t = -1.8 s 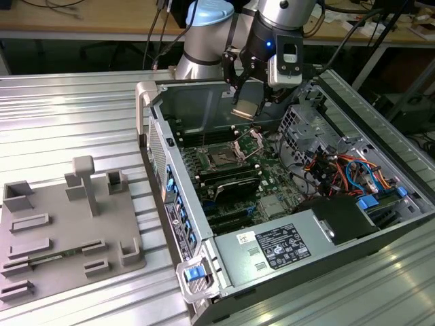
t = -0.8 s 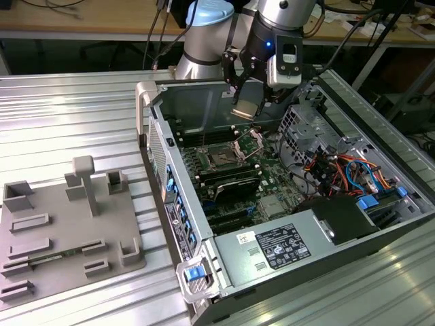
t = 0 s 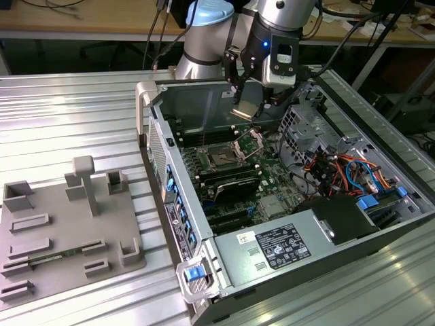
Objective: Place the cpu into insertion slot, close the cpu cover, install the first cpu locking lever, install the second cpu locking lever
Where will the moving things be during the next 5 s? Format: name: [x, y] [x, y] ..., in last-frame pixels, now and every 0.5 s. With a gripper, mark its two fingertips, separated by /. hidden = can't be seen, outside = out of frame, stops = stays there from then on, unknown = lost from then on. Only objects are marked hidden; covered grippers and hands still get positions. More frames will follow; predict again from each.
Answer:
square silver CPU: [245, 110] [245, 110] [245, 110] [244, 111] [243, 113] [242, 116] [241, 119] [240, 122] [239, 124] [238, 125] [237, 128]
gripper: [259, 111]/[239, 101] [259, 111]/[239, 101] [259, 111]/[239, 101] [258, 112]/[239, 102] [257, 115]/[238, 105] [256, 119]/[238, 108] [255, 122]/[238, 110] [254, 125]/[238, 112] [253, 127]/[237, 114] [252, 128]/[237, 115] [251, 130]/[236, 117]

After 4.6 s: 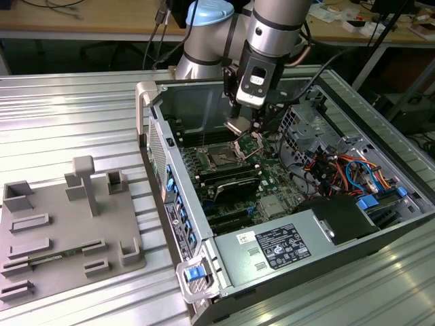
square silver CPU: [238, 126] [237, 128] [236, 130] [235, 131] [233, 133] [231, 135] [230, 137] stops
gripper: [252, 128]/[237, 115] [250, 132]/[237, 118] [249, 134]/[237, 121] [248, 136]/[237, 122] [246, 139]/[235, 124] [243, 141]/[233, 126] [243, 142]/[233, 128] stops

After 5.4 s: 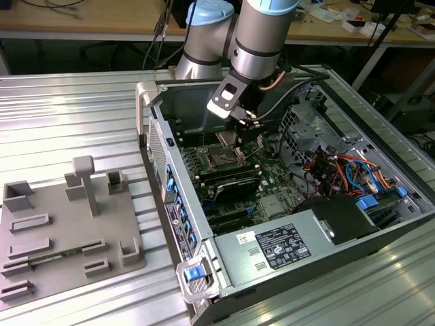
square silver CPU: [228, 138] [228, 138] [227, 139] [226, 141] [224, 143] [223, 145] [222, 147] stops
gripper: [240, 143]/[231, 128] [240, 143]/[231, 128] [239, 143]/[231, 129] [237, 145]/[229, 130] [235, 148]/[227, 133] [233, 149]/[226, 135] [232, 150]/[225, 136] stops

